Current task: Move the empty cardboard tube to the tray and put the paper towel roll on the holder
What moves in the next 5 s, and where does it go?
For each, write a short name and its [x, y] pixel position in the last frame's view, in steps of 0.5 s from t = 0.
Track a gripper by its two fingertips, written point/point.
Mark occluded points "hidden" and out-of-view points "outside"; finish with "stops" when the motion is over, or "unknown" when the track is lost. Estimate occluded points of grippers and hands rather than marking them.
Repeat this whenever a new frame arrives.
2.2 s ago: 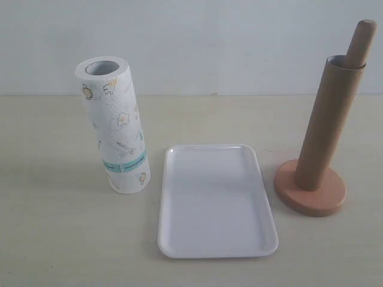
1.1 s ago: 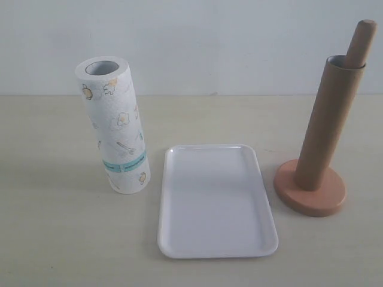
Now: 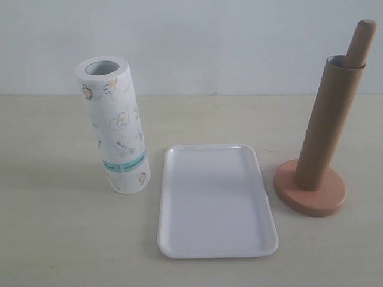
brown cardboard tube: [327, 124] [327, 124] [327, 124] [327, 124] [327, 124] [327, 124] [328, 124] [328, 124] [329, 117] [349, 65] [367, 19]
wooden paper towel holder: [326, 136] [326, 136] [326, 136] [326, 136] [326, 136] [326, 136] [326, 136] [326, 136] [326, 136] [328, 135] [334, 137]
robot's right gripper: outside outside outside outside [301, 134]/[364, 123] [302, 116]/[365, 107] [299, 102]/[362, 95] [309, 101]/[341, 97] [309, 94]/[342, 90] [330, 40]/[369, 32] outside

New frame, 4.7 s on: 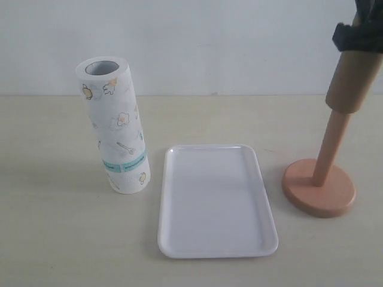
brown cardboard tube: [362, 43] [370, 3] [323, 34] [276, 64] [240, 123] [235, 171] [227, 184] [215, 188] [203, 193] [194, 197] [194, 197]
robot's right gripper: outside outside outside outside [211, 95]/[241, 101] [204, 133]/[232, 136] [200, 151]/[226, 153] [196, 160]/[235, 165] [230, 91]/[232, 91] [259, 52]/[260, 52] [356, 97]/[357, 97]

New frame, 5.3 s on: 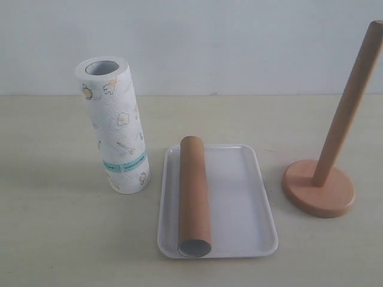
robot's left gripper: outside outside outside outside outside outside outside outside [2, 113]/[5, 114] [51, 143]/[54, 144] [68, 140]/[82, 144]

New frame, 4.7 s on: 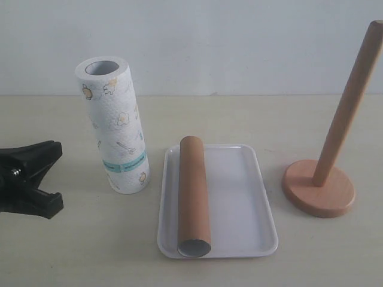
patterned white paper towel roll: [116, 125] [116, 125] [116, 125] [116, 125] [116, 125] [116, 125] [116, 124] [117, 124] [117, 124] [104, 86] [90, 40]
robot's left gripper: [55, 146]/[58, 146] [62, 123]/[111, 142] [56, 114]/[112, 138] [76, 116]/[127, 138] [95, 115]/[142, 133] [104, 104]/[150, 120] [106, 96]/[152, 113] [106, 96]/[152, 113] [111, 98]/[146, 111] [103, 76]/[141, 90] outside

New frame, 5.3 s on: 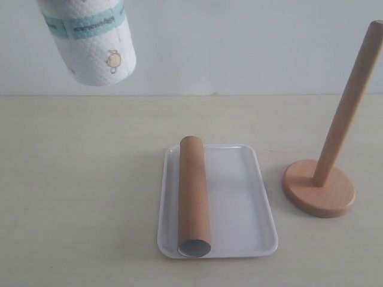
patterned white paper towel roll: [83, 12] [210, 8] [309, 5] [347, 3] [359, 3] [361, 4] [361, 7] [363, 11] [365, 32] [365, 63] [357, 96]
robot's left gripper: outside outside outside outside outside outside outside outside outside [359, 12]/outside [353, 50]/outside

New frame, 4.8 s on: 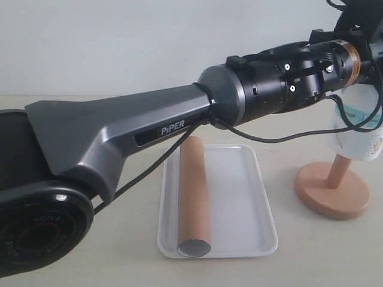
patterned white paper towel roll: [368, 87] [341, 109] [342, 111] [340, 113] [350, 127] [348, 136] [340, 141] [337, 147] [339, 149] [338, 154] [336, 160]
wooden paper towel holder: [348, 138] [330, 130] [331, 132] [328, 135] [338, 150] [337, 158] [330, 166] [329, 174] [331, 176] stops
robot's left gripper: [371, 38]/outside [336, 82]/[379, 103] [336, 83]/[381, 105] [332, 87]/[376, 109] [351, 97]/outside [348, 107]/outside [348, 112]/outside [346, 118]/outside [349, 118]/outside [348, 109]/outside [349, 107]/outside

